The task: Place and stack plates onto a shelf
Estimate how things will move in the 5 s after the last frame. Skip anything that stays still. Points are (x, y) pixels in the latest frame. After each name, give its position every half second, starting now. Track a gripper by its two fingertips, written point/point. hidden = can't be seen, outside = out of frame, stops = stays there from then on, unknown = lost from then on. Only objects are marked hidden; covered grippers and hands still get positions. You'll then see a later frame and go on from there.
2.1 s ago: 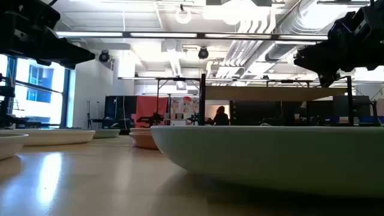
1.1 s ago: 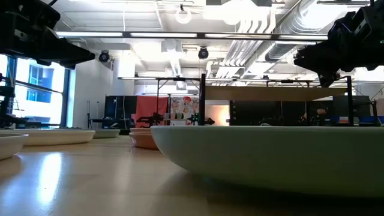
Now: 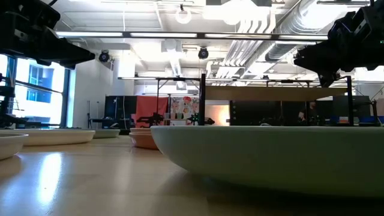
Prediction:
robot's left gripper: (94, 56)/(90, 54) (94, 56)/(90, 54) (94, 57)/(90, 53) (94, 53)/(91, 48) (95, 47)/(92, 41) (98, 50)/(96, 43) stops
robot's right gripper: (298, 56)/(295, 64) (298, 56)/(295, 64) (298, 56)/(295, 64) (298, 56)/(295, 64) (296, 36)/(293, 45) outside (282, 11)/(281, 20) (290, 57)/(289, 65) (306, 102)/(305, 107) (315, 126)/(313, 129) (305, 127)/(304, 130)

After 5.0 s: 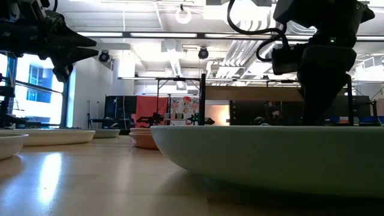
white plate: hidden hidden hidden hidden (291, 81) (282, 48) (292, 57) (298, 74) (294, 81) stops
robot's left gripper: (98, 52)/(96, 45) (97, 52)/(96, 46) (97, 55)/(96, 48) (97, 55)/(96, 49) (97, 55)/(96, 49) (97, 55)/(96, 49) (97, 55)/(96, 49) (97, 55)/(96, 49) (97, 55)/(96, 48) (97, 54)/(95, 48) (96, 43)/(94, 35)
robot's right gripper: (305, 127)/(304, 130) (311, 149)/(309, 149) (311, 148)/(311, 148) (291, 102)/(291, 102) (264, 49)/(265, 49) (268, 25)/(268, 25) (277, 55)/(277, 55) (276, 77)/(276, 77) (275, 81)/(275, 81) (274, 82)/(277, 80) (247, 50)/(252, 52)

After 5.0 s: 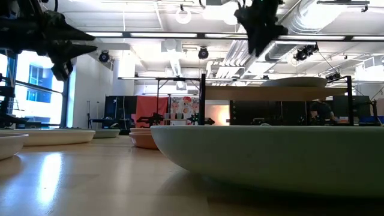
pink plate: (160, 133) (160, 133) (160, 133) (160, 133) (159, 133) (157, 133) (155, 133) (152, 120) (149, 95) (145, 66) (145, 36)
robot's left gripper: (96, 46)/(94, 38) (106, 9)/(103, 3) (136, 49)/(135, 49) (145, 89)/(143, 91) (147, 114)/(145, 117) (145, 128)/(143, 131) (145, 133)/(143, 136) (145, 133)/(145, 133) (139, 103)/(139, 103) (114, 58)/(114, 58) (101, 38)/(101, 38)
robot's right gripper: (249, 53)/(254, 55) (221, 3)/(226, 10) outside outside outside outside outside outside outside outside/(214, 4) (198, 29)/(207, 35)

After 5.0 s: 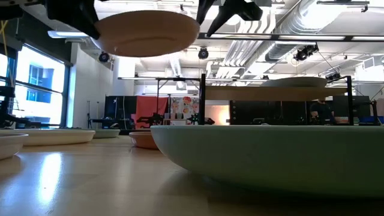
pink plate: (145, 34) (149, 37) (154, 34) (167, 38) (195, 47) (224, 52) (249, 42) (272, 55) (281, 64) (288, 71) (292, 74)
robot's left gripper: (102, 38)/(102, 38) (110, 38)/(110, 38) (113, 38)/(111, 39) (115, 40)/(111, 42) (127, 33)/(119, 34) outside (148, 16)/(146, 18) (150, 30)/(150, 33) (151, 36)/(151, 38) stops
robot's right gripper: (198, 30)/(207, 36) (197, 38)/(206, 44) (202, 41)/(203, 41) (206, 42)/(206, 42) (227, 51)/(227, 51) (254, 37)/(254, 37) (276, 37)/(276, 37) (304, 52)/(304, 52) (312, 64)/(312, 64) (315, 65)/(315, 65) (318, 65)/(321, 66)

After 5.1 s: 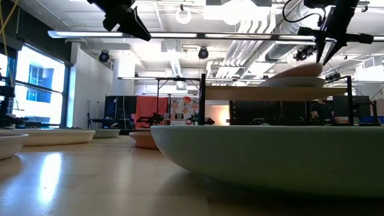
pale green plate: (284, 160) (284, 160) (284, 160) (284, 160) (284, 160) (284, 160) (286, 160) (289, 157) (286, 125) (286, 81) (291, 58)
robot's left gripper: (151, 37)/(150, 39) (151, 37)/(150, 39) (147, 42)/(148, 43) (146, 45)/(146, 42) (129, 56)/(130, 53) (124, 60)/(124, 56) (122, 59)/(122, 54) (122, 59)/(122, 54) (122, 59)/(122, 54) (124, 59)/(124, 55) (134, 56)/(134, 53)
robot's right gripper: (317, 65)/(321, 66) (309, 60)/(312, 61) (292, 46)/(296, 49) (275, 37)/(280, 41) (305, 55)/(313, 59) (338, 100)/(347, 103) (356, 140)/(366, 142) (370, 147)/(372, 148) (348, 106)/(348, 106) (311, 53)/(311, 53) (308, 42)/(308, 42)

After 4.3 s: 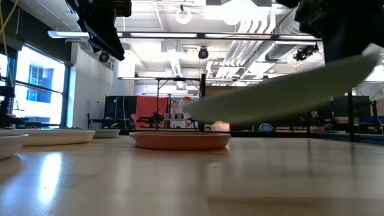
pale green plate: (283, 92) (288, 69) (293, 45) (294, 46) (292, 61) (291, 67) (291, 69) (290, 70) (290, 71) (290, 73) (290, 75)
robot's left gripper: (123, 59)/(123, 55) (130, 57)/(130, 54) (141, 55)/(142, 51) (152, 51)/(154, 48) stops
robot's right gripper: (330, 75)/(330, 75) (309, 46)/(309, 46) (319, 40)/(319, 40) (326, 38)/(326, 38) (322, 55)/(322, 55) (319, 62)/(319, 62) (320, 62)/(320, 62) (318, 63)/(318, 63) (317, 62)/(319, 63) (315, 62)/(321, 63) (300, 58)/(308, 61)

